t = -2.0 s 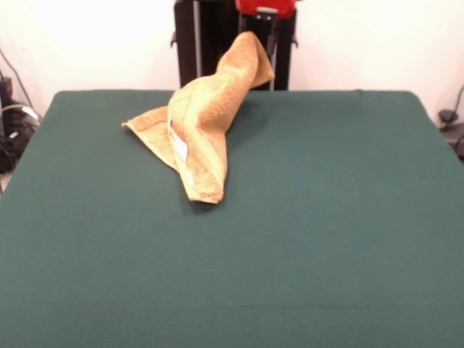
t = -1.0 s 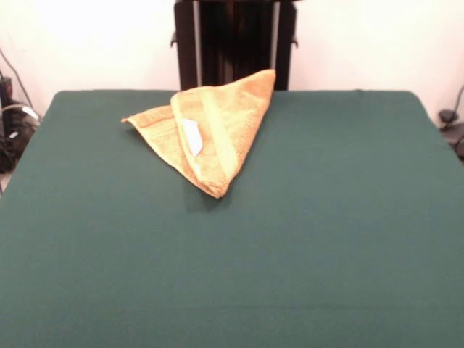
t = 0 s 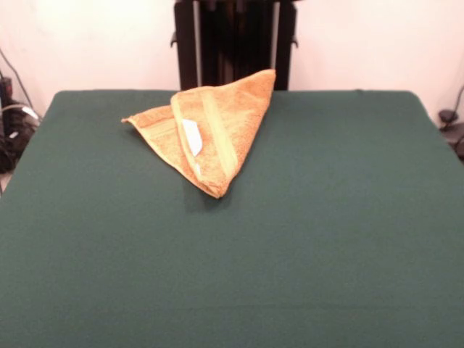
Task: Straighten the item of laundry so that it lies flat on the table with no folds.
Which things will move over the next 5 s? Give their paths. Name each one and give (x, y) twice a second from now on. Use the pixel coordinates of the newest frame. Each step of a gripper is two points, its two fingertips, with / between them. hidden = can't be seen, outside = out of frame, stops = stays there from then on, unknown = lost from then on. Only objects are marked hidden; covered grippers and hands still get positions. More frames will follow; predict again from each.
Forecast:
gripper: (235, 16)/(213, 14) (227, 30)/(204, 30) (222, 49)/(198, 51) (230, 76)/(207, 81) (235, 96)/(213, 104) (228, 104)/(207, 113) (215, 105)/(193, 114) (206, 111)/(184, 120) (213, 119)/(193, 129) (232, 133)/(213, 143) (226, 133)/(207, 143)

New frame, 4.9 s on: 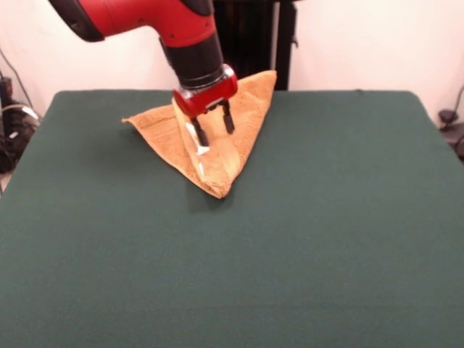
gripper: (228, 134)/(209, 144) (192, 114)/(169, 122) (167, 90)/(143, 96) (183, 98)/(159, 106) (209, 118)/(187, 127) (239, 131)/(221, 142) (247, 135)/(228, 146) (227, 128)/(207, 138) (194, 111)/(171, 119) (205, 119)/(184, 128) (219, 128)/(200, 137)

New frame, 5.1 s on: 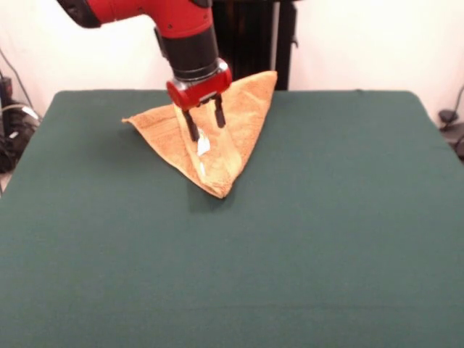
orange towel: (208, 131) (208, 131) (208, 131) (207, 130) (205, 127) (200, 119) (202, 122) (209, 133) stops
gripper: (221, 128)/(203, 138) (226, 131)/(208, 141) (217, 138)/(211, 141) (213, 141)/(213, 141) (207, 128)/(207, 128) (196, 93)/(196, 93) (194, 84)/(194, 84) (210, 87)/(210, 87) (231, 90)/(231, 90) (215, 94)/(215, 94) (190, 98)/(190, 98)

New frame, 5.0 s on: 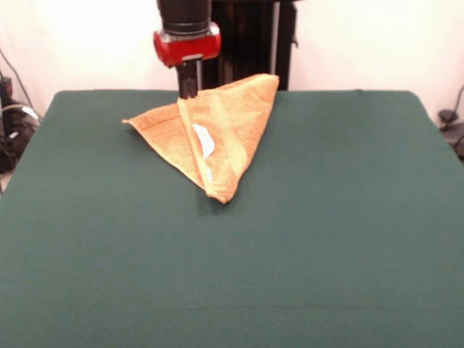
gripper: (191, 98)/(191, 98) (200, 113)/(200, 113) (223, 124)/(223, 124) (231, 132)/(231, 132) (222, 141)/(222, 141) (206, 140)/(206, 140) (196, 140)/(196, 140) (202, 141)/(198, 143) (211, 138)/(192, 146) (208, 134)/(188, 142) (202, 119)/(181, 126)

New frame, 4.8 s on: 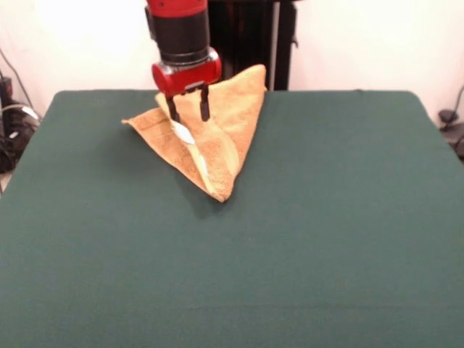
gripper: (204, 122)/(183, 129) (202, 118)/(181, 126) (210, 121)/(189, 129) (200, 115)/(179, 123) (193, 121)/(172, 129) (190, 131)/(168, 138) (196, 134)/(176, 142) (201, 136)/(181, 144) (186, 144)/(186, 144) (187, 142)/(187, 142) (192, 112)/(192, 112)

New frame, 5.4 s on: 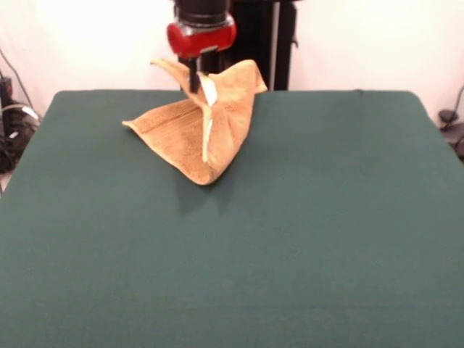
orange towel: (202, 119) (204, 118) (206, 119) (206, 120) (207, 120) (214, 118) (229, 117) (265, 121) (303, 121) (324, 123) (339, 125)
gripper: (202, 91)/(202, 91) (229, 85)/(229, 85) (247, 92)/(247, 92) (251, 102)/(251, 102) (263, 112)/(263, 112) (277, 111)/(277, 111) (303, 102)/(303, 102) (347, 90)/(347, 90) (380, 73)/(380, 73) (398, 59)/(388, 69) (404, 55)/(386, 71)

